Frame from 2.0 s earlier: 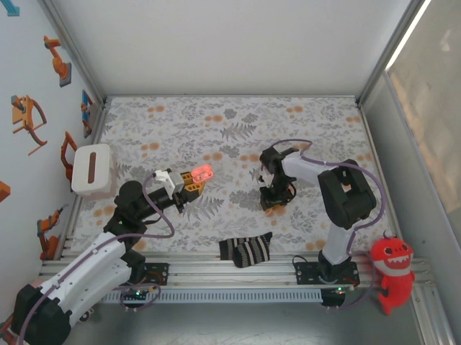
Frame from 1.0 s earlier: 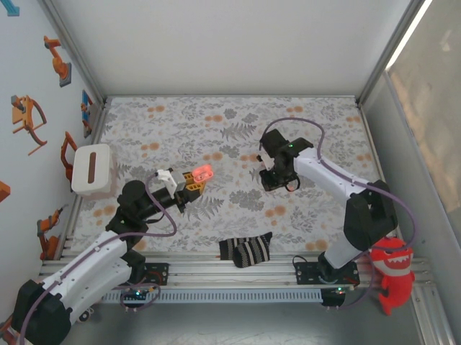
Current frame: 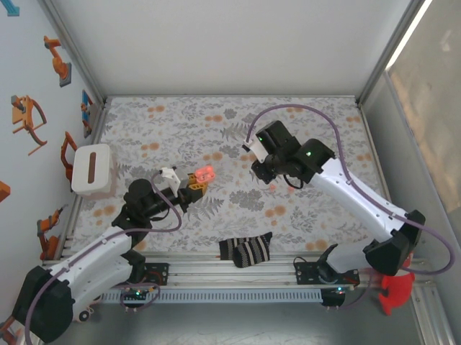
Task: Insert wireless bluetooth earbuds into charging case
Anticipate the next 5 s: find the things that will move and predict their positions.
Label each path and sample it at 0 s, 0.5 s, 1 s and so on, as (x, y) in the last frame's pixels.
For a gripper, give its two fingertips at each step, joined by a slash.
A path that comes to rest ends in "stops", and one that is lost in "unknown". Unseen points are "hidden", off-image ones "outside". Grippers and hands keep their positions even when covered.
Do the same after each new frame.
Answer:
pink earbud charging case: (205, 175) (204, 168) (208, 167) (210, 168) (210, 169) (210, 169) hidden hidden hidden hidden hidden
robot's left gripper: (205, 178)/(208, 182) (206, 172)/(208, 175) (211, 170)/(212, 175) stops
robot's right gripper: (255, 167)/(258, 165) (241, 163)/(243, 159) (225, 164)/(226, 160) (224, 163)/(224, 159) (226, 163)/(226, 159) (225, 163)/(225, 159) (216, 162)/(216, 158) (216, 165)/(216, 161) (217, 169)/(216, 165) (215, 176)/(214, 164) (229, 165)/(243, 135)

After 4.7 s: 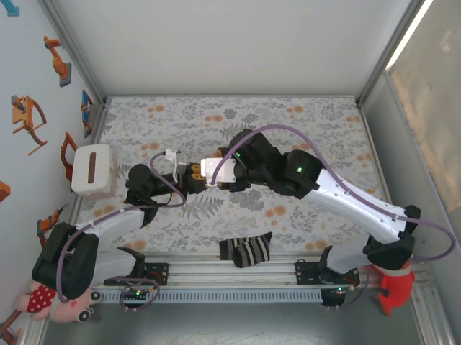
pink earbud charging case: hidden (206, 162) (205, 162) (204, 162) (203, 163) (203, 163) (203, 165) (204, 165) (202, 173) (197, 184) (193, 195)
robot's left gripper: (215, 173)/(215, 177) (211, 169)/(212, 174) (205, 166)/(206, 171) (205, 166)/(206, 171) (205, 166)/(206, 171) (205, 166)/(207, 171) (206, 166)/(207, 171) (206, 166)/(207, 171) (201, 169)/(203, 173) (195, 182)/(197, 183) (192, 197)/(195, 196)
robot's right gripper: (216, 176)/(217, 157) (237, 160)/(259, 134) (226, 153)/(243, 140) (215, 156)/(227, 146) (204, 159)/(213, 149) (201, 162)/(208, 153) (203, 163)/(210, 155) (211, 159)/(223, 149) (248, 140)/(276, 129) (257, 140)/(287, 132) (259, 144)/(289, 136)

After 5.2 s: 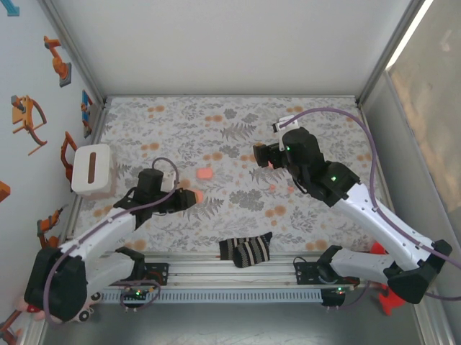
pink earbud charging case: (194, 197) (202, 190) (207, 192) stops
pink earbud charging case: (269, 162) (269, 162) (269, 162) (269, 162) (269, 162) (269, 162) (268, 162) (268, 162) (264, 161) (254, 157) (242, 156)
robot's left gripper: (195, 197)/(199, 196) (204, 190)/(207, 189) (200, 194)/(209, 189) (185, 173)/(198, 170) (164, 169)/(182, 168) (161, 171)/(179, 170) (160, 172)/(179, 171) (160, 173)/(179, 172) (160, 172)/(179, 171) (171, 164)/(187, 163) (199, 155)/(206, 155)
robot's right gripper: (259, 144)/(289, 136) (261, 147)/(291, 139) (263, 148)/(293, 140) (272, 149)/(300, 140) (269, 165)/(289, 149) (269, 174)/(280, 157) (266, 174)/(275, 159) (268, 172)/(273, 163) (269, 169)/(273, 162) (259, 161)/(263, 152) (241, 162)/(245, 150)

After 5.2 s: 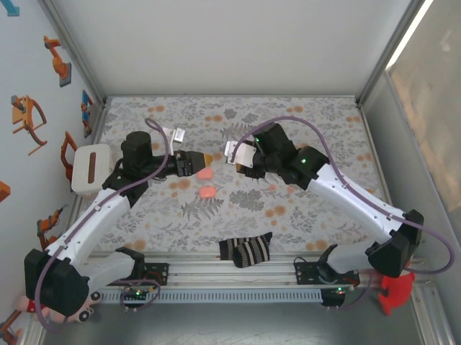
pink earbud charging case: (236, 157) (232, 158) (230, 160) (230, 159) (229, 158) (215, 160) (218, 165) (217, 165) (216, 165) (215, 166) (214, 169)
robot's left gripper: (206, 157)/(212, 158) (222, 159)/(227, 161) (230, 161)/(234, 162) (232, 160)/(233, 160) (225, 158)/(226, 159) (213, 162)/(215, 165) (215, 167)/(216, 172) (214, 167)/(216, 173) (214, 167)/(215, 173) (213, 168)/(214, 174) (212, 172)/(213, 178)
robot's right gripper: (237, 163)/(240, 151) (234, 164)/(237, 151) (232, 166)/(235, 153) (233, 166)/(236, 153) (232, 173)/(240, 147) (236, 170)/(249, 145) (224, 171)/(232, 152) (223, 168)/(230, 148) (222, 161)/(231, 141) (220, 157)/(229, 137) (219, 148)/(231, 128)

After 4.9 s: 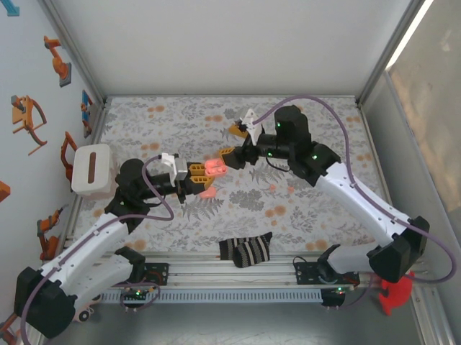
pink earbud charging case: (215, 168) (209, 174) (203, 178) stops
robot's left gripper: (213, 172)/(214, 177) (207, 176)/(209, 181) (200, 182)/(202, 187) (200, 183)/(202, 188) (201, 183)/(203, 189) (202, 184)/(204, 189) stops
robot's right gripper: (218, 151)/(228, 132) (249, 137)/(268, 126) (257, 175)/(270, 172) (266, 183)/(277, 176) (269, 190)/(277, 182) (270, 188)/(275, 182) (270, 189)/(274, 183) (270, 190)/(274, 186) (269, 190)/(272, 187) (270, 186)/(271, 184) (269, 163)/(271, 161)

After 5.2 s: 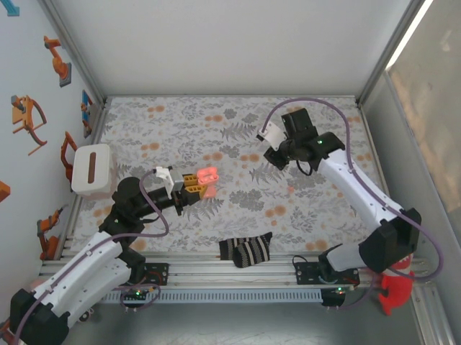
pink earbud charging case: (207, 176) (210, 170) (215, 167) (218, 168) hidden hidden hidden hidden (217, 169) (214, 170) (212, 171)
robot's left gripper: (205, 180)/(207, 185) (208, 174)/(209, 179) (215, 173)/(216, 177) (217, 173)/(218, 178) (218, 173)/(219, 178) (217, 174)/(218, 179) (217, 176)/(217, 181) (217, 175)/(217, 181) (216, 174)/(217, 180) (215, 171)/(216, 176) (209, 175)/(211, 181)
robot's right gripper: (266, 154)/(267, 151) (243, 153)/(244, 150) (225, 162)/(226, 158) (216, 165)/(216, 162) (212, 168)/(213, 164) (211, 169)/(212, 166) (211, 172)/(212, 168) (211, 175)/(212, 167) (214, 170)/(220, 151) (243, 144)/(262, 125) (281, 146)/(301, 143)

